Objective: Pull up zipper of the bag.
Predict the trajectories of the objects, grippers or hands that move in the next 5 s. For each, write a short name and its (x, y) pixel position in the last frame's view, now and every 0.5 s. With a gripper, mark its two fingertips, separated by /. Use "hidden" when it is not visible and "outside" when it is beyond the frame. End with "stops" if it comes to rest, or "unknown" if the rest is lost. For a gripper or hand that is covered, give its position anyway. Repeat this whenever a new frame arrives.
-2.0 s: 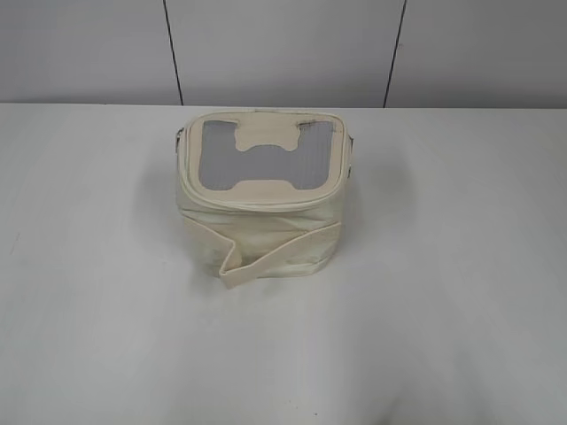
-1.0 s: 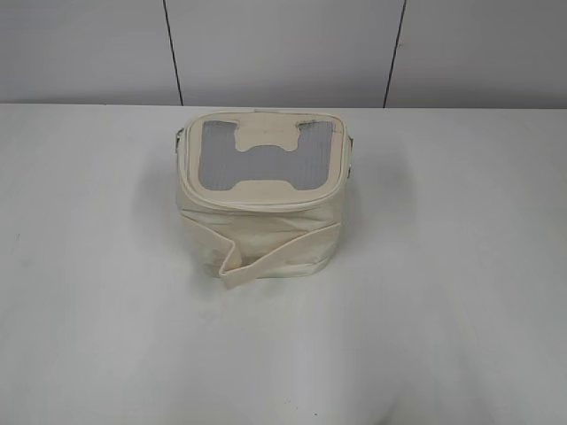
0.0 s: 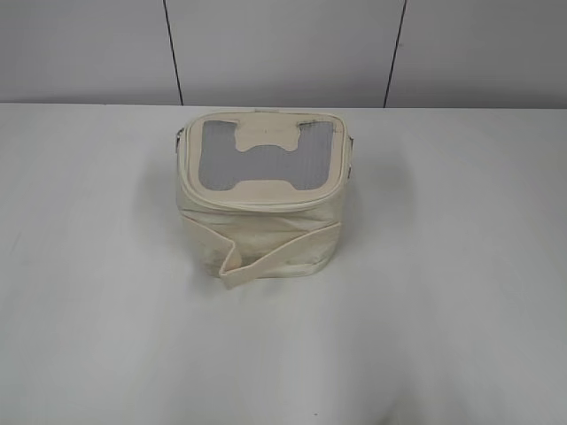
robot's left gripper: outside outside outside outside outside outside (42, 107)/(58, 106) (120, 112)/(132, 127) (164, 146)/(171, 173) (179, 139)/(188, 167) (175, 127)/(188, 149)
robot's right gripper: outside outside (423, 82)/(434, 82) (259, 83)/(272, 77) (225, 115)/(240, 110) (234, 124)/(236, 123) (235, 125)/(237, 124) (235, 125)/(237, 124) stops

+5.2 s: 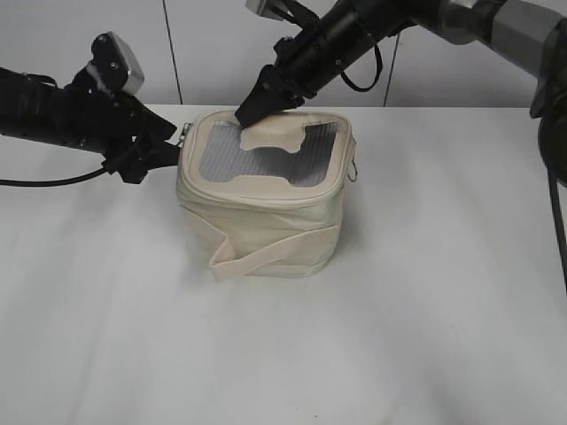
metal ring zipper pull: (183, 136) (185, 135) (184, 136) (177, 140) (173, 143) (180, 140) (184, 137) (186, 136) (182, 135) (179, 133) (185, 134)
robot's left gripper: (177, 135)/(187, 158) (186, 136)/(196, 155) (199, 149)/(199, 149) (179, 165)/(179, 165) (158, 165)/(159, 165) (155, 175)/(156, 175) (169, 151)/(188, 172) (168, 145)/(188, 163) (162, 144)/(181, 162) (173, 161)/(183, 186) (175, 145)/(190, 167)

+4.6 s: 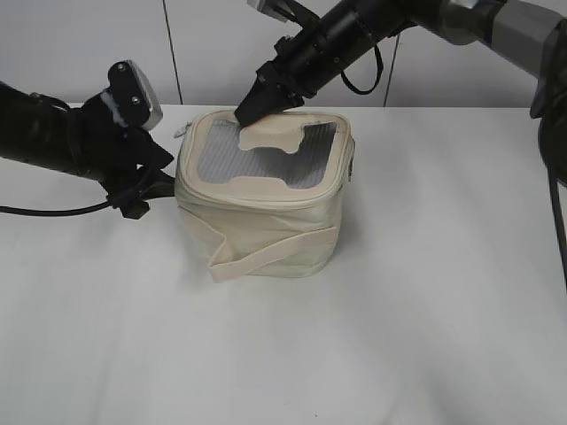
robot's left gripper: (173, 162)/(182, 188) (175, 143)/(190, 165) (173, 140)/(186, 164) (141, 126)/(160, 140) (152, 151)/(169, 164) (156, 168)/(173, 176) (173, 167)/(188, 180) (172, 155)/(187, 168) (174, 142)/(188, 154) (176, 148)/(189, 163) (181, 132)/(194, 146)

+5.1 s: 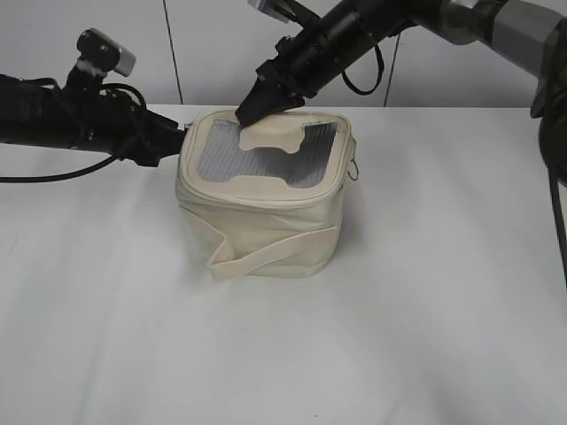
metal ring zipper pull: (186, 131) (186, 132) (183, 132) (178, 138) (171, 150) (161, 162) (164, 161) (168, 158) (168, 159) (169, 156) (172, 152)
robot's left gripper: (181, 132)/(195, 146) (186, 133)/(198, 146) (195, 143)/(196, 143) (177, 153)/(177, 154) (167, 156)/(167, 156) (152, 179)/(153, 180) (136, 205)/(137, 206) (131, 218)/(131, 219) (129, 160)/(156, 186) (156, 145)/(173, 174) (160, 143)/(179, 171)

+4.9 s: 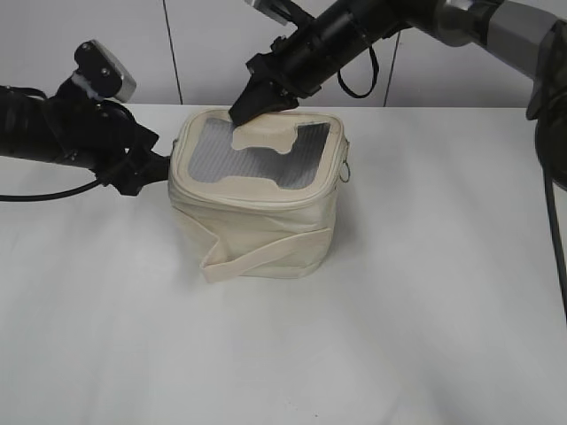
metal ring zipper pull: (172, 153) (172, 147) (167, 147) (157, 159) (160, 189) (168, 214) (184, 219) (204, 223) (229, 233) (245, 236) (248, 234)
robot's left gripper: (160, 143)/(179, 171) (175, 151)/(181, 160) (170, 163)/(170, 163) (149, 176)/(149, 176) (152, 206)/(153, 206) (181, 230)/(181, 232) (160, 236)/(161, 237) (238, 238)/(239, 239) (254, 234)/(258, 241) (135, 150)/(158, 168) (228, 53)/(242, 60)
robot's right gripper: (233, 119)/(235, 120) (234, 119)/(236, 120) (234, 119)/(236, 119) (234, 118)/(236, 118) (232, 118)/(234, 119) (233, 123)/(235, 123) (233, 122)/(235, 122) (233, 122)/(235, 122) (231, 118)/(241, 121) (291, 79)/(307, 85) (382, 129)/(395, 135)

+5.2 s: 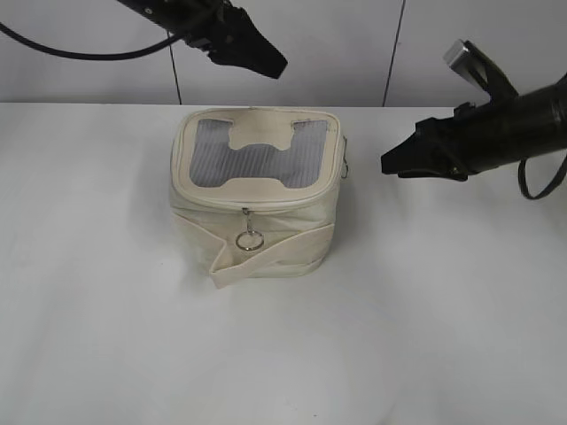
metal ring zipper pull: (249, 234) (252, 234) (252, 232) (252, 229) (251, 229) (253, 229) (253, 228) (255, 223) stops
metal ring zipper pull: (345, 166) (345, 166) (346, 166) (342, 167) (341, 167) (341, 167) (341, 165) (339, 162) (340, 162) (346, 169) (350, 177)
robot's left gripper: (270, 59)/(281, 70) (291, 97)/(300, 110) (287, 112)/(295, 124) (288, 121)/(289, 123) stops
robot's right gripper: (384, 162)/(398, 167) (372, 177)/(393, 180) (369, 172)/(389, 174) (363, 169)/(382, 161) (338, 182)/(360, 173) (336, 175)/(358, 166) (336, 169)/(358, 159) (323, 167)/(344, 157) (324, 160)/(326, 159) (340, 186)/(341, 186) (353, 212)/(354, 211)

